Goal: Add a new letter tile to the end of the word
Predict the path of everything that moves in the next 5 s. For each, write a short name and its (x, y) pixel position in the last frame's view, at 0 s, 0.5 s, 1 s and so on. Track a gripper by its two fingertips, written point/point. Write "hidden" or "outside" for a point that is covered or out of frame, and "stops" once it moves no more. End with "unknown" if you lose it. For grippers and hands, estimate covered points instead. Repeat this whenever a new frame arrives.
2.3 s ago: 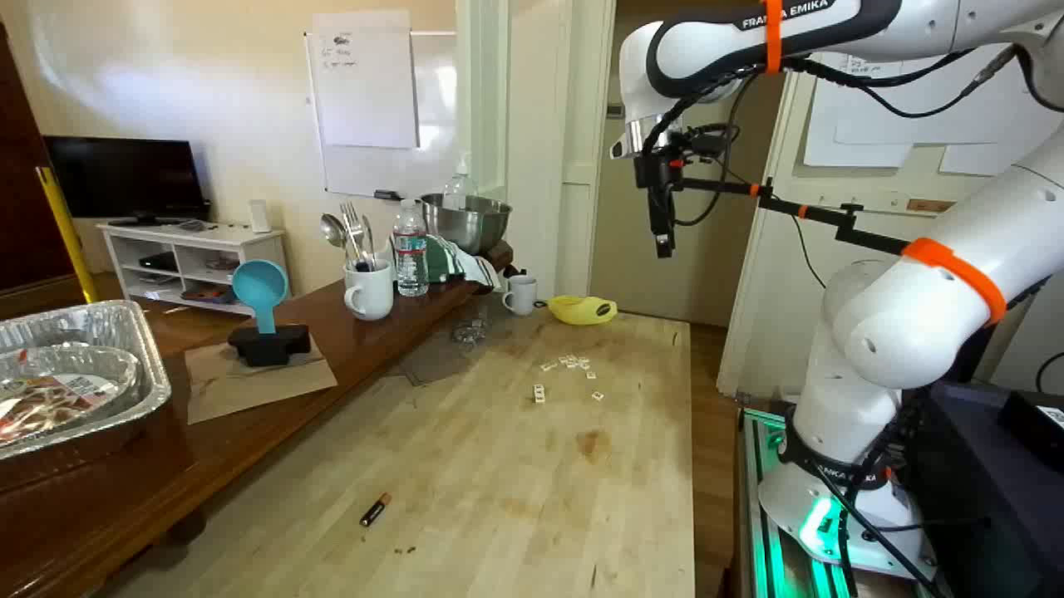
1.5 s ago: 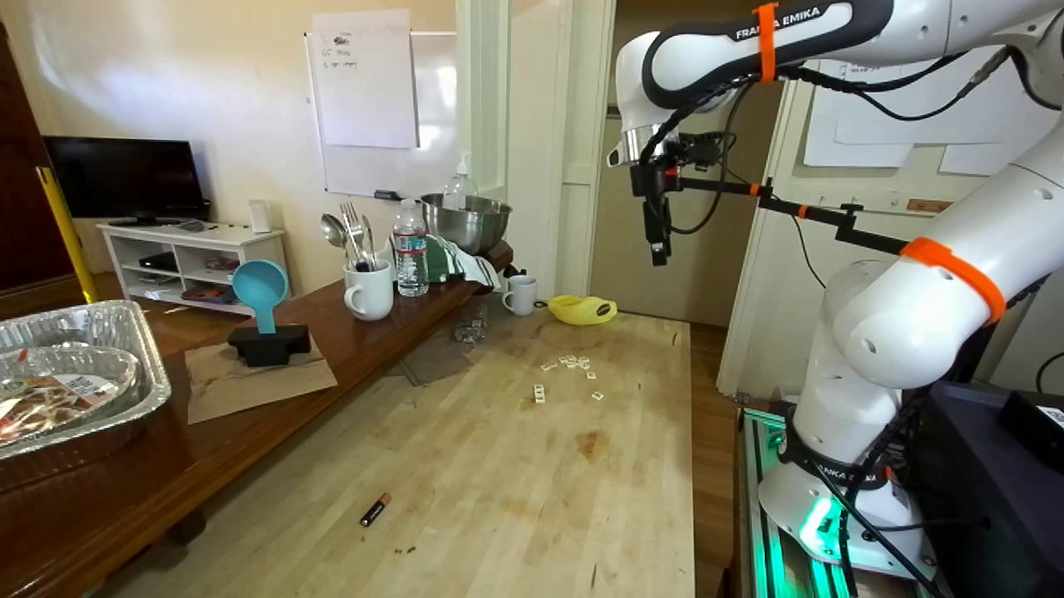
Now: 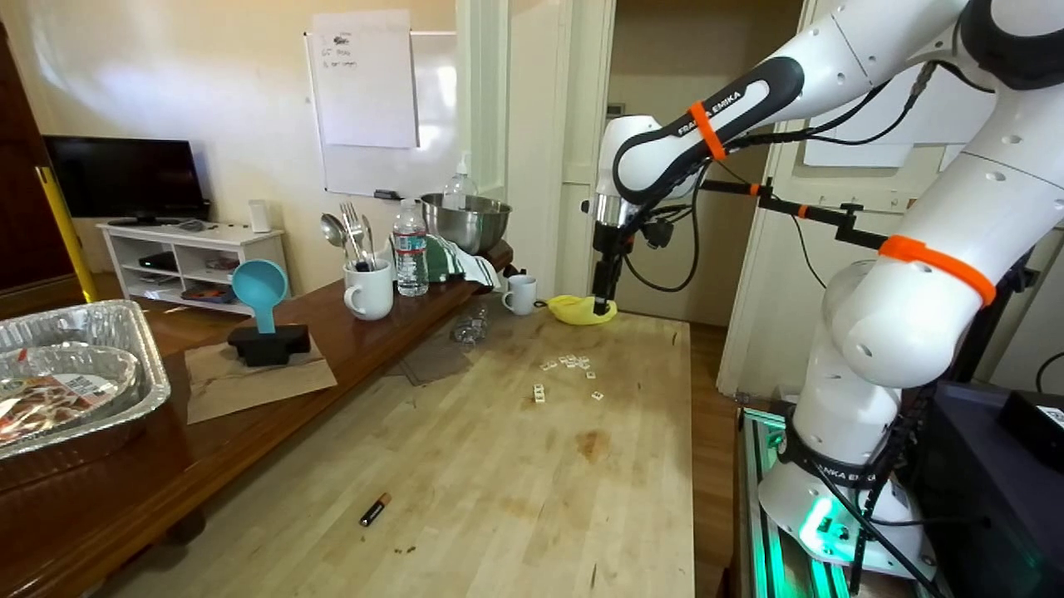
gripper: (608, 300)/(600, 314) (588, 308)/(580, 324) (580, 321)/(572, 337) (576, 326)/(567, 342) (569, 339)/(562, 350) (562, 348)/(561, 349) (562, 354)/(562, 354) (561, 358)/(561, 359) (556, 357)/(556, 357) (548, 355)/(548, 355) (540, 355)/(540, 356)

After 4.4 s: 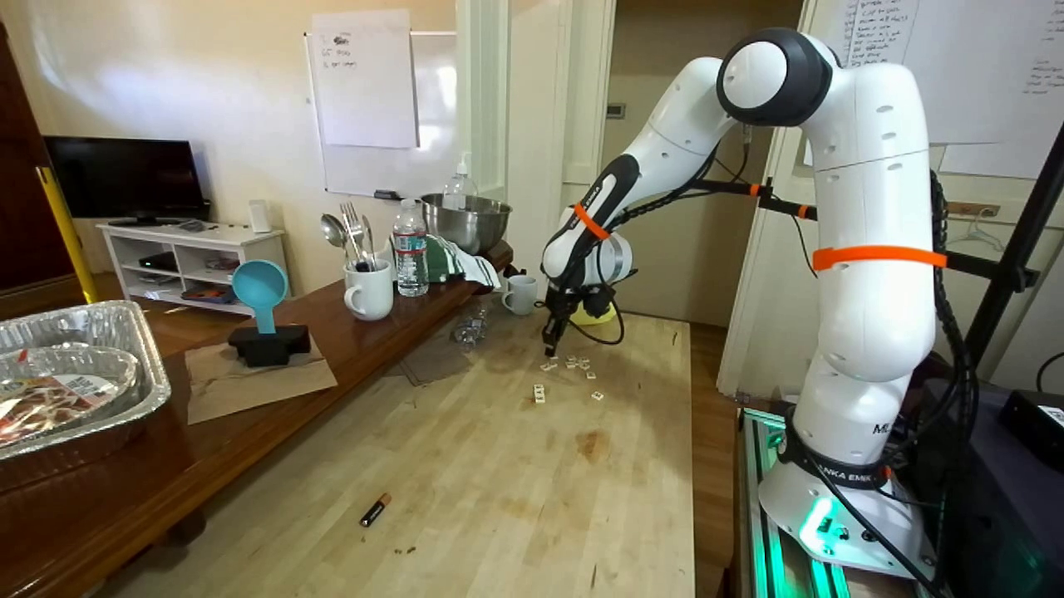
small cream letter tile: (554, 360) (546, 363) (538, 366) (531, 369) (535, 374) (541, 375) stops
gripper: (550, 355)/(549, 355) (541, 355)/(541, 356) (533, 358)/(533, 358) (526, 365)/(526, 365) (531, 371)/(531, 371) (542, 377)/(542, 377) (545, 372)/(545, 372) (547, 360)/(546, 360) (554, 368)/(553, 369) stops

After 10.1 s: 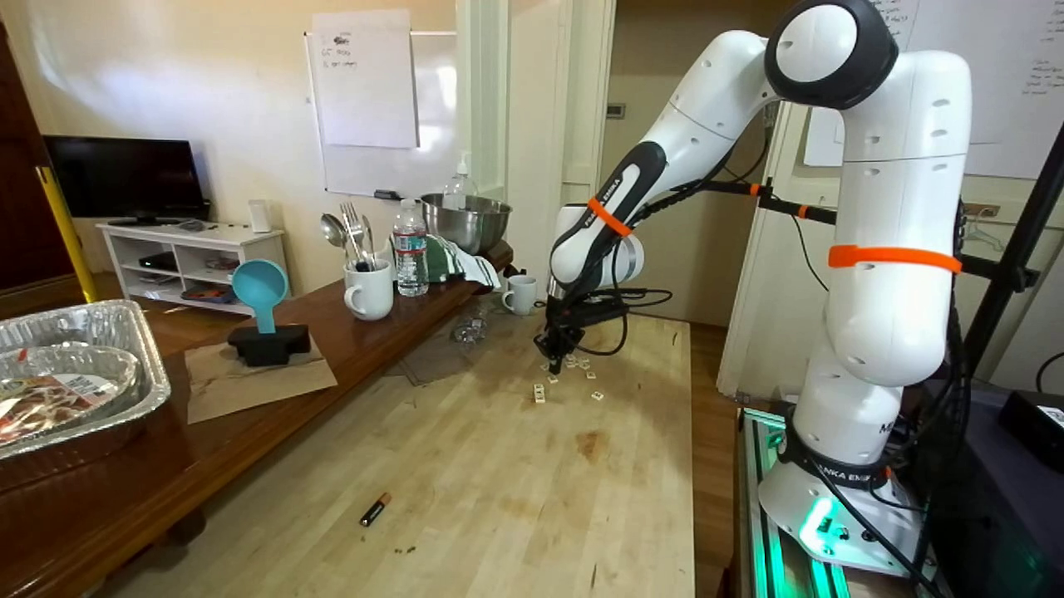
gripper: (555, 372)/(554, 372) (552, 375)/(551, 375) (545, 375)/(545, 375) (537, 374)/(537, 375) stops

